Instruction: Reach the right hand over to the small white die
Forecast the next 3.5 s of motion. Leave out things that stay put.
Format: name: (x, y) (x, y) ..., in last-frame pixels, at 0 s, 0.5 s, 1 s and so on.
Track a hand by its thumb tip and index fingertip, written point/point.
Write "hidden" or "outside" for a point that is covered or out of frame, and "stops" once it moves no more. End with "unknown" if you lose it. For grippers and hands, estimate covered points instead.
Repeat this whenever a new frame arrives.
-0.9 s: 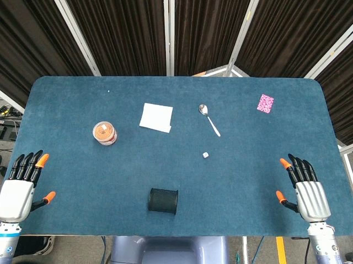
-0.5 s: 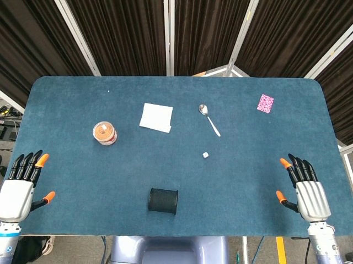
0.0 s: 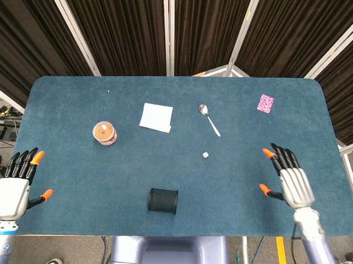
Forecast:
small white die: (205, 155) (205, 155) (205, 155) (205, 155) (205, 155) (205, 155) (207, 152) (210, 149)
right robot hand: (261, 185)/(264, 150) (222, 163)/(219, 144) (212, 163)/(209, 146) (206, 162)/(204, 148) (206, 161)/(203, 150) (204, 158)/(203, 151) (210, 152)/(207, 140) (216, 146)/(212, 129)

